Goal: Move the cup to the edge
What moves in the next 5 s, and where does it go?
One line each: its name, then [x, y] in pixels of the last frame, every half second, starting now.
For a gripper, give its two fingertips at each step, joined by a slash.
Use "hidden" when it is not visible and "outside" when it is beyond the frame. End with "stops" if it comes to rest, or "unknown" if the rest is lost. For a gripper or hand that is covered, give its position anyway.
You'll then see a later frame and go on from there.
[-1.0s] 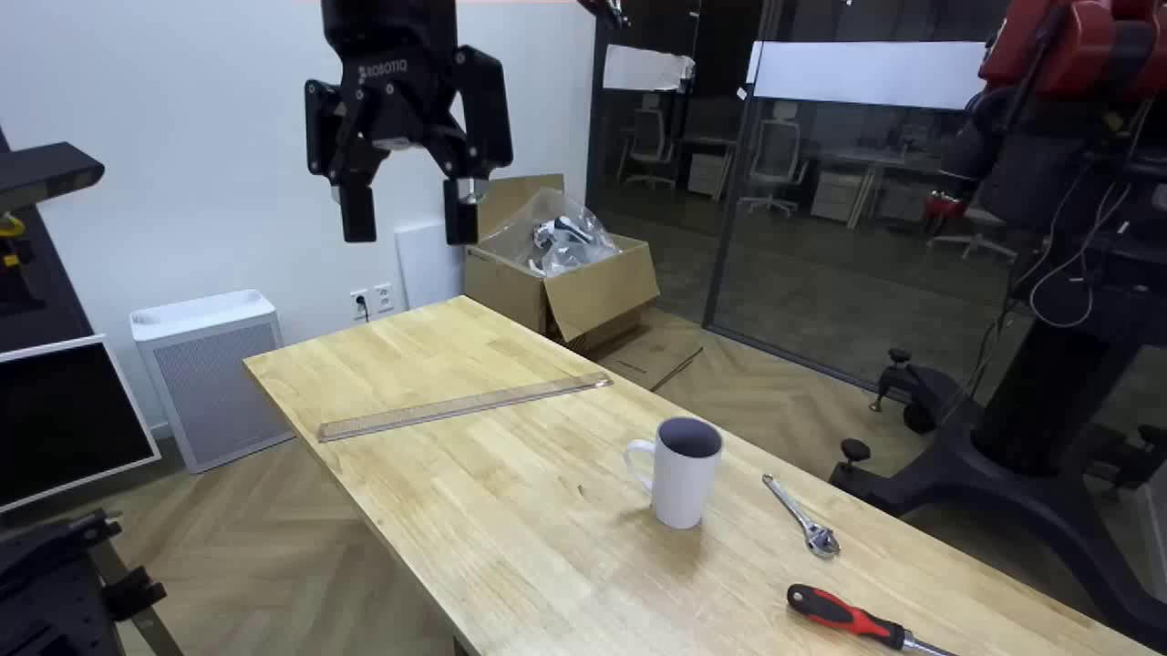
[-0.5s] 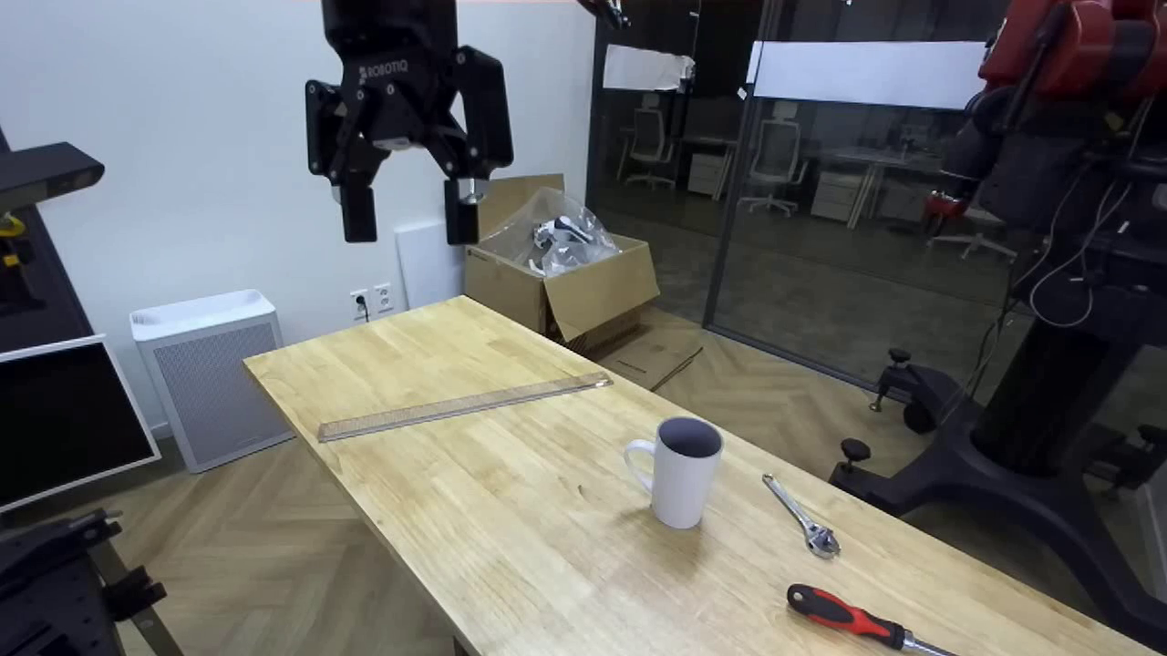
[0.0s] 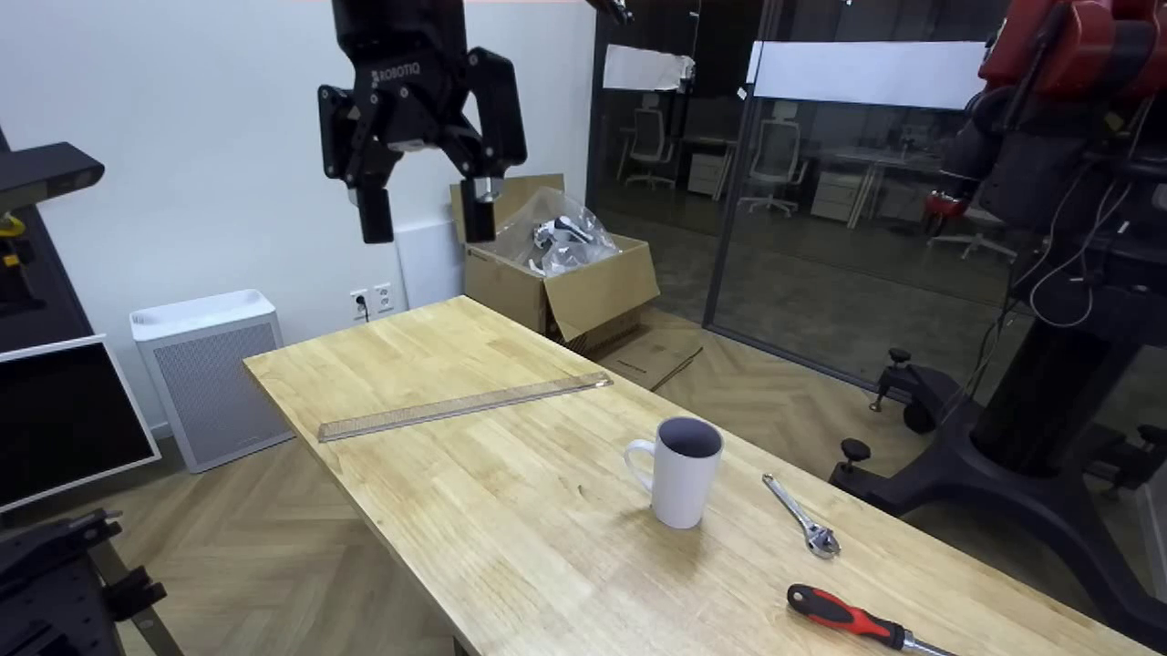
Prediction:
gripper: [481, 241]/[386, 241] [646, 263]/[557, 257] [722, 324]/[647, 299] [744, 367]/[673, 339] [752, 404]/[684, 374] [757, 429]/[691, 398] [750, 443]/[685, 411] [745, 480]/[682, 444] [741, 487]/[693, 460] [720, 478]/[704, 469] [702, 477]/[696, 473]

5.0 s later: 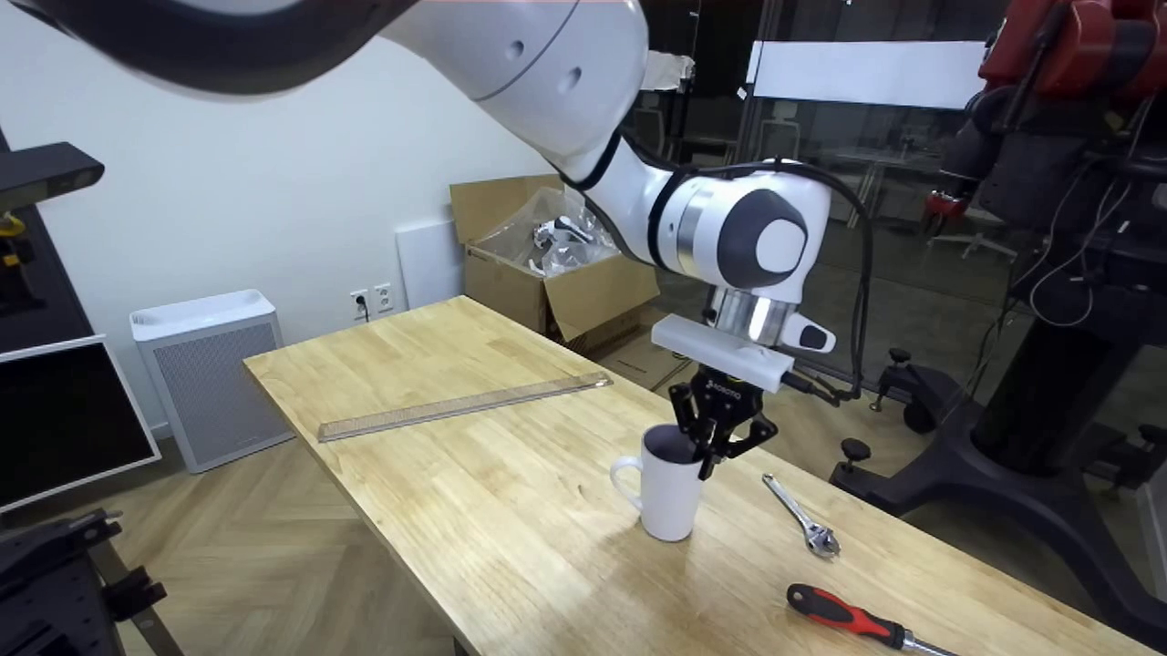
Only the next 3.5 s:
white mug: [666, 483] [645, 498] [591, 528] [536, 568] [523, 594] stops
gripper: [702, 477]/[696, 473] [681, 496]/[674, 492] [628, 529]/[623, 524] [550, 586]/[546, 578] [522, 629]/[502, 579] [546, 640]/[512, 552] [571, 606]/[543, 524] [559, 572]/[543, 495]

